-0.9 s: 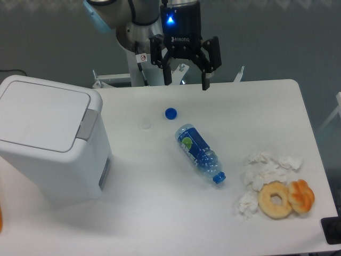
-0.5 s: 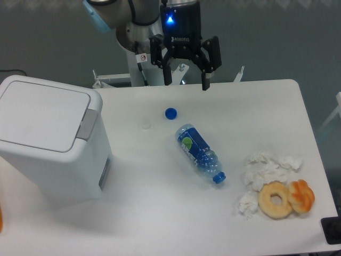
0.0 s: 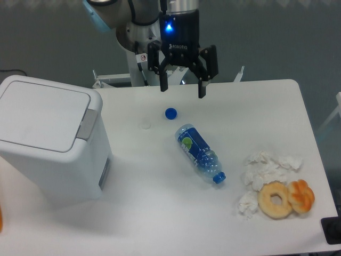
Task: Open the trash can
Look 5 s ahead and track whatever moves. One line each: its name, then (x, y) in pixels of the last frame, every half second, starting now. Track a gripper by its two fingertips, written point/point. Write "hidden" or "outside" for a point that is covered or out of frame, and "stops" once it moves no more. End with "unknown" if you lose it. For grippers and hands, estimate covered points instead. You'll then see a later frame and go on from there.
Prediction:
white trash can lid: (43, 115) (43, 115) (43, 115) (43, 115) (43, 115) (43, 115) (43, 115) (43, 115) (43, 115) (29, 106) (7, 85)
gripper: (203, 97)/(168, 90) (189, 103)/(151, 96) (180, 110)/(140, 104) (162, 124)/(122, 116) (149, 127)/(109, 120) (139, 131)/(100, 124) (134, 136)/(96, 128) (134, 137)/(96, 129) (134, 137)/(96, 130) (131, 138)/(93, 130) (131, 139)/(93, 131)

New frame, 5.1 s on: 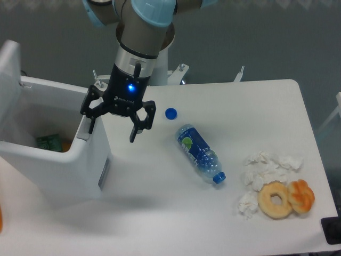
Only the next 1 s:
white trash can lid: (8, 83) (7, 91) (6, 93)
gripper: (131, 139)/(93, 131) (132, 139)/(93, 131) (155, 138)/(114, 129)

